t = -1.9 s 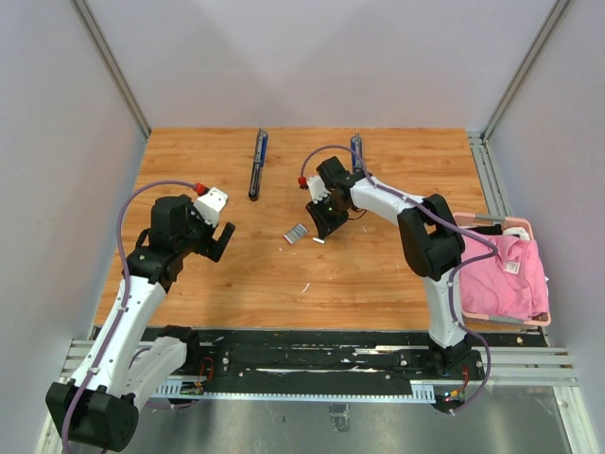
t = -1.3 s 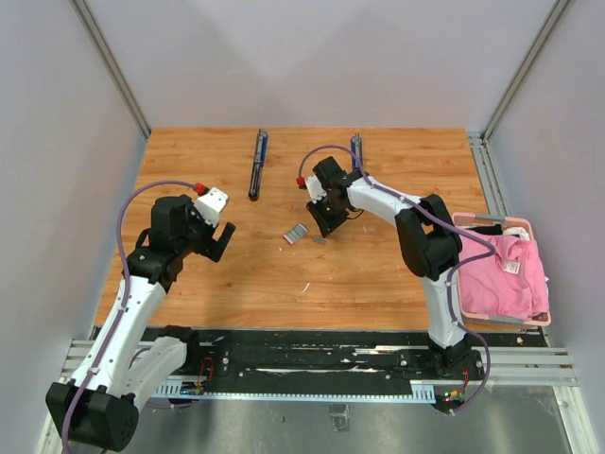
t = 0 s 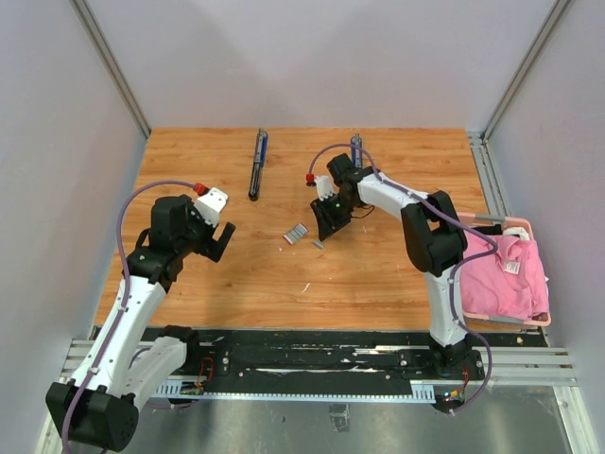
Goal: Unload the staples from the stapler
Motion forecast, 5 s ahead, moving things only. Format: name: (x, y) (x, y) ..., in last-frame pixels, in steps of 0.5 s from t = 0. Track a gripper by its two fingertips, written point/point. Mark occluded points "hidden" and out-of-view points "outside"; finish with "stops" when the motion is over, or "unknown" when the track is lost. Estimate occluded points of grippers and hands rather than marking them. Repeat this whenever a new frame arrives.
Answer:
small silver staple strip: (318, 244) (318, 244) (318, 244) (319, 245) (320, 245) (321, 246) (319, 238) (303, 229) (297, 232) stops
robot's right gripper: (321, 240)/(327, 236) (319, 241)/(326, 237) (319, 242)/(325, 238) (323, 240)/(325, 237) (322, 240)/(323, 239) (321, 244)/(322, 243) (322, 241)/(322, 241) (301, 226)/(301, 226) (295, 233)/(296, 232) stops

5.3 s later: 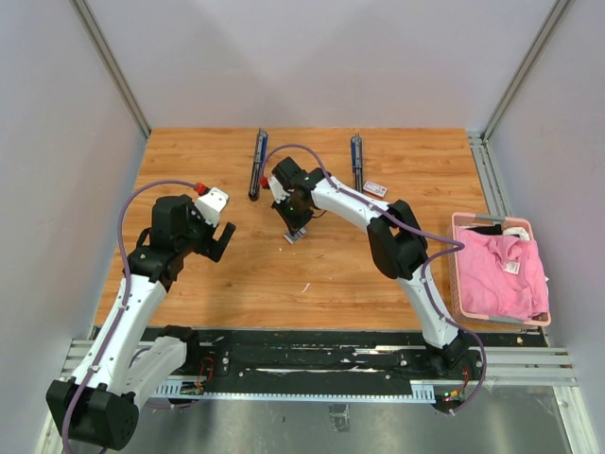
robot's right gripper: (292, 234)/(293, 233) (292, 234)/(293, 234) (290, 236)/(291, 235) (292, 233)/(296, 230) (304, 212)/(325, 194) (377, 177)/(402, 164) (381, 194)/(397, 175) (375, 195)/(387, 175) (372, 198)/(381, 179) (373, 200)/(380, 184) (374, 199)/(378, 190)

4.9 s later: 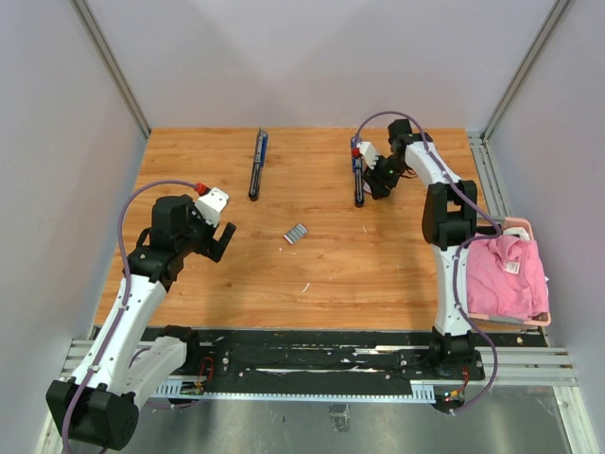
white and red staple box: (374, 189) (375, 199) (381, 221) (379, 236) (378, 237) (375, 237) (371, 236) (368, 235) stops
robot's left gripper: (197, 221)/(226, 240) (197, 221)/(226, 240) (219, 214)/(243, 237) (269, 218)/(285, 244) (285, 216)/(300, 242) (284, 221)/(298, 247) (282, 222)/(297, 247) (284, 220)/(299, 244) (289, 225)/(301, 243) (294, 229)/(300, 239) (297, 232)/(304, 242)
robot's right gripper: (374, 199)/(378, 189) (377, 204)/(380, 195) (384, 230)/(387, 221) (384, 253)/(388, 239) (377, 227)/(391, 212) (374, 241)/(389, 230) (370, 255)/(384, 246) (349, 251)/(359, 240) (380, 220)/(393, 210) (380, 222)/(392, 212) (377, 230)/(392, 227)

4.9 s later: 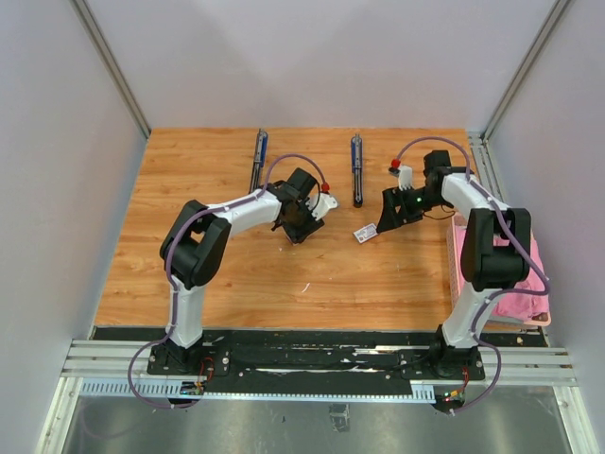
small tray of staples: (298, 236) hidden hidden hidden hidden hidden hidden hidden hidden (346, 243) (347, 243)
robot's left gripper: (297, 231)/(303, 242) (310, 241)/(316, 252) (325, 246)/(331, 257) (338, 241)/(345, 252) (344, 240)/(350, 251) (345, 240)/(351, 251) (345, 239)/(351, 250) (345, 239)/(351, 250) (336, 230)/(348, 253) (311, 220)/(326, 244) (313, 237)/(329, 255)
robot's right gripper: (378, 230)/(392, 226) (375, 228)/(390, 227) (371, 225)/(386, 227) (367, 221)/(381, 224) (361, 221)/(375, 224) (360, 222)/(374, 225) (358, 223)/(372, 225) (355, 224)/(368, 226) (357, 225)/(371, 227) (362, 225)/(377, 227) (362, 227)/(376, 228)

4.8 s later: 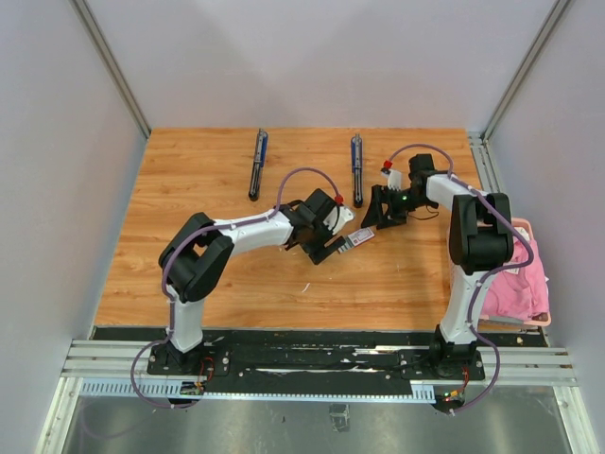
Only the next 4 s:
white and red staple box: (360, 236) (361, 236) (357, 236) (353, 235) (343, 235) (333, 232) (329, 231) stops
robot's left gripper: (309, 238)/(323, 258) (319, 233)/(337, 249) (321, 228)/(340, 241) (320, 225)/(340, 237) (291, 220)/(314, 232) (266, 206)/(290, 222) (256, 201)/(281, 220) (206, 197)/(238, 213) (181, 211)/(218, 222)
robot's right gripper: (362, 226)/(377, 227) (360, 228)/(373, 230) (353, 230)/(366, 232) (349, 231)/(361, 234) (345, 235)/(358, 238) (329, 232)/(343, 232) (327, 231)/(342, 229) (389, 225)/(411, 211) (430, 248)/(459, 238)

